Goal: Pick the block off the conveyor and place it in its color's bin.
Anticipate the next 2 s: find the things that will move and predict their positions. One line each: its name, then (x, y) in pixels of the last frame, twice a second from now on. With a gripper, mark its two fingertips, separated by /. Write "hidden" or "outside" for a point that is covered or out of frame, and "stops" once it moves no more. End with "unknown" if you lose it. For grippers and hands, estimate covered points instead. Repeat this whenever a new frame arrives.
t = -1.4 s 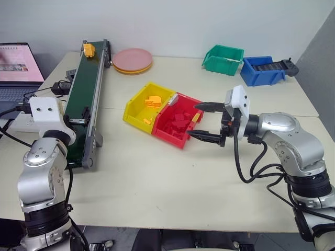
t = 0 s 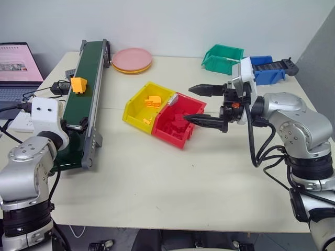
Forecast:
orange-yellow block: (79, 85) (76, 101) (74, 117) (72, 127) (123, 103)
left gripper: (55, 116)/(86, 118) (58, 118)/(85, 119) (60, 123)/(83, 123) (62, 124)/(81, 124) (116, 100)/(133, 102)
right gripper: (188, 90)/(184, 118) (188, 93)/(184, 121) (189, 97)/(185, 125) (189, 100)/(186, 130) (211, 100)/(204, 128)

